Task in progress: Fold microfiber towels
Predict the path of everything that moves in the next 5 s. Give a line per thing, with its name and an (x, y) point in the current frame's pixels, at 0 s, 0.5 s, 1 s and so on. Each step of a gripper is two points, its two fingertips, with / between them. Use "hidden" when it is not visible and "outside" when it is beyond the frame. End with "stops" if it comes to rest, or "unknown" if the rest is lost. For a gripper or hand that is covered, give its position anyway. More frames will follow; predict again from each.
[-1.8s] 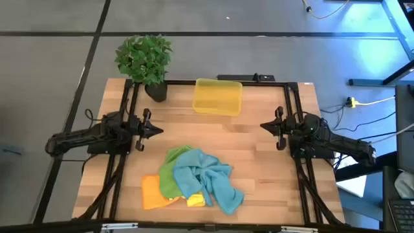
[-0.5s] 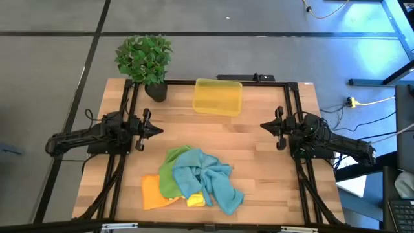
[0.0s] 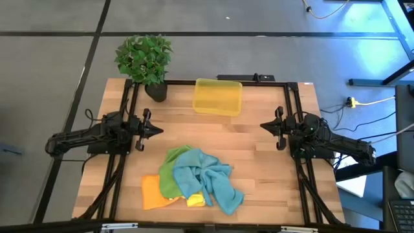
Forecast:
robot's left gripper: (163, 131)/(163, 132) (163, 131)/(163, 132) (163, 131)/(163, 132) (148, 122)/(148, 122) (142, 117)/(142, 117) (129, 108)/(129, 108) (163, 120)/(163, 120) (184, 136)/(184, 137) (192, 153)/(192, 154) (187, 169)/(186, 176) (184, 166)/(183, 173)

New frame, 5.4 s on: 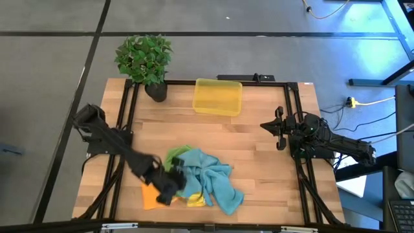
robot's left gripper: (185, 184)/(183, 190) (191, 197)/(188, 202) (188, 191)/(185, 195) (187, 192)/(186, 193) (195, 200)/(195, 200) (185, 188)/(184, 188) (185, 188)/(184, 191) (188, 190)/(187, 194) (191, 194)/(189, 198) (185, 194)/(185, 195) (190, 186)/(190, 186)

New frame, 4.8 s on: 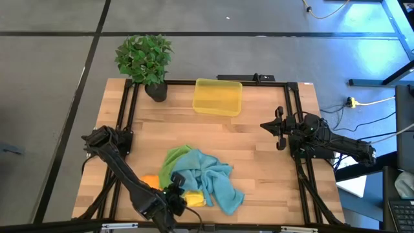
light blue microfiber towel: (192, 168) (198, 166) (202, 151) (197, 142) (206, 135) (210, 124) (208, 123) (208, 120) (209, 113) (208, 109) (209, 109)
robot's left gripper: (184, 190)/(184, 190) (198, 173)/(198, 173) (198, 129)/(198, 129) (203, 124)/(203, 124) (212, 106)/(212, 106) (215, 98)/(215, 98) (215, 96)/(215, 96) (214, 91)/(214, 91) (213, 84)/(213, 84) (211, 79)/(211, 79) (211, 83)/(211, 83)
robot's right gripper: (260, 125)/(260, 125) (261, 125)/(261, 125) (267, 121)/(267, 121) (272, 130)/(272, 129) (265, 132)/(264, 128) (245, 137)/(245, 130) (223, 146)/(224, 139) (218, 146)/(220, 139) (216, 142)/(222, 130) (215, 133)/(222, 123) (221, 127)/(223, 124)

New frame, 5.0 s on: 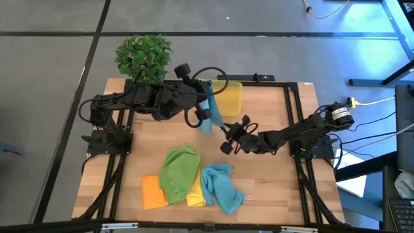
light blue microfiber towel: (209, 109) (208, 112) (209, 114) (213, 131) (238, 118) (239, 126) (238, 119) (232, 126) (228, 139) (228, 146) (230, 146)
robot's left gripper: (211, 83)/(211, 83) (209, 85)/(209, 85) (210, 90)/(210, 90) (200, 99)/(200, 99) (205, 101)/(205, 101) (215, 111)/(215, 111) (219, 102)/(219, 102) (210, 123)/(210, 123) (198, 147)/(198, 147) (198, 152)/(198, 152) (199, 144)/(199, 144)
robot's right gripper: (221, 127)/(223, 124) (222, 132)/(224, 129) (223, 134)/(223, 133) (242, 117)/(242, 117) (262, 101)/(262, 101) (267, 109)/(267, 109) (271, 101)/(271, 101) (265, 114)/(265, 114) (259, 150)/(259, 150) (261, 170)/(261, 170) (260, 169)/(260, 169)

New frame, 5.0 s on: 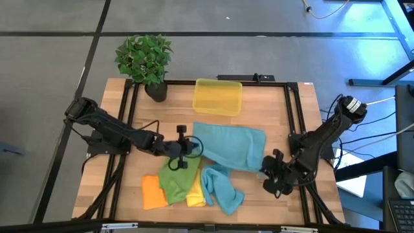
light blue microfiber towel: (230, 146) (230, 142) (230, 141) (230, 140) (230, 140) (230, 139) (228, 138) stops
robot's left gripper: (199, 144)/(199, 144) (200, 128)/(200, 128) (200, 125)/(200, 125) (198, 118)/(199, 122) (200, 132)/(201, 136) (197, 141)/(198, 144) (192, 141)/(192, 143) (193, 137)/(193, 141) (204, 127)/(204, 132) (206, 124)/(206, 128) (199, 123)/(200, 127)
robot's right gripper: (260, 169)/(260, 169) (264, 147)/(264, 147) (265, 140)/(265, 140) (264, 136)/(267, 133) (257, 151)/(259, 147) (258, 158)/(258, 158) (264, 156)/(264, 156) (262, 155)/(263, 154) (258, 140)/(259, 139) (254, 133)/(256, 130) (255, 131)/(258, 128)

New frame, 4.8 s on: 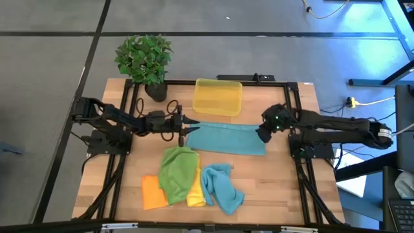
robot's left gripper: (200, 123)/(200, 128) (199, 124)/(200, 129) (196, 123)/(197, 126) (190, 123)/(190, 126) (191, 122)/(192, 126) (193, 122)/(195, 126) stops

